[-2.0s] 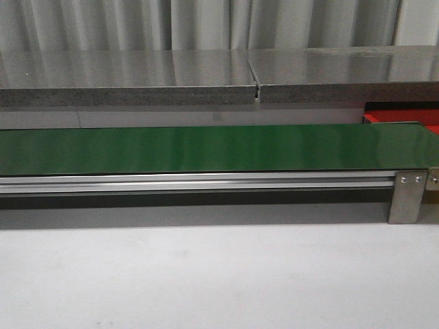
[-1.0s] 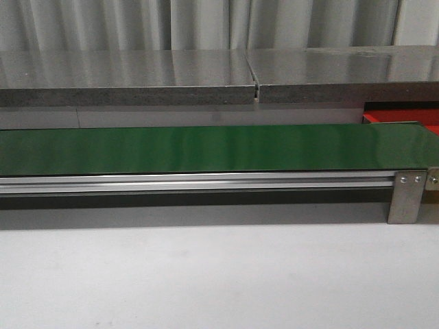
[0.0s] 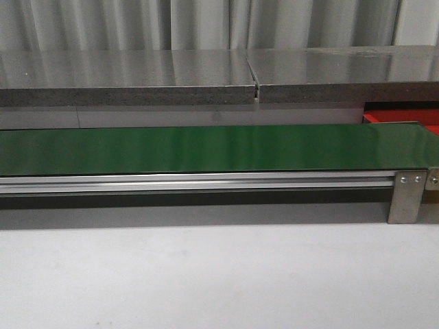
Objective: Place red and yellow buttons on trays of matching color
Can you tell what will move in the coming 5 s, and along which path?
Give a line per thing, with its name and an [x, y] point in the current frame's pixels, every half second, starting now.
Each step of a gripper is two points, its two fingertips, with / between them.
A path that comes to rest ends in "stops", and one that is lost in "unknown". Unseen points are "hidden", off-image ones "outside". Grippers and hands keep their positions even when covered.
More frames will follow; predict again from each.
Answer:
yellow push button: hidden hidden hidden hidden hidden [6, 131] [23, 127] [45, 127] [68, 126] [91, 126] [114, 126]

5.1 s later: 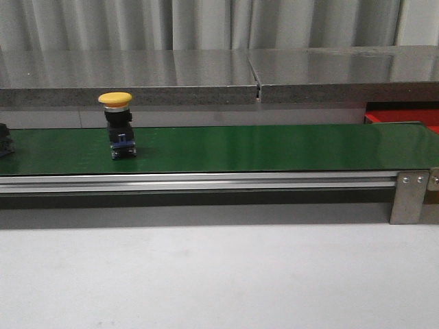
yellow push button: [119, 125] [141, 125] [164, 124] [187, 124] [210, 123] [232, 123] [246, 113] [393, 117] hidden hidden hidden
red push button: [3, 136] [14, 129] [33, 126] [55, 126] [78, 125] [100, 125] [123, 124] [145, 124] [169, 123] [191, 123] [213, 123]
robot's right gripper: outside outside outside [376, 26]/[422, 15] [251, 76]/[289, 65] [218, 117]/[250, 108] [232, 101]/[255, 97] [396, 77]/[424, 76] outside outside outside

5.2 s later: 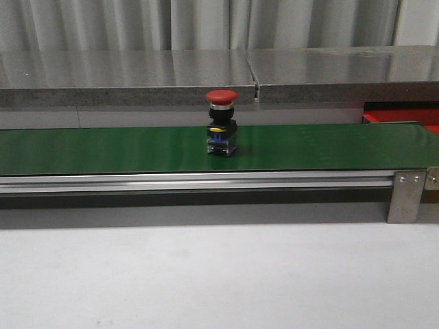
red push button: [222, 123] [247, 122] [271, 121] [291, 119] [338, 82] [432, 72] [434, 106] [432, 129] [431, 134] stops
robot's right gripper: outside [402, 57]/outside [290, 91]/[322, 86] [284, 116]/[302, 111] [332, 72]/[351, 68] [438, 55]/outside [438, 95]/outside [424, 113]/outside [435, 81]/outside outside outside

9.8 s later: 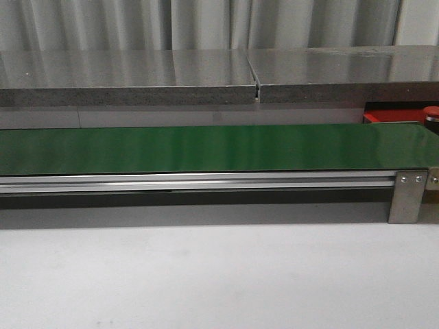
red push button: hidden hidden hidden hidden hidden [3, 133] [15, 124] [37, 124] [59, 123] [81, 122] [106, 122]

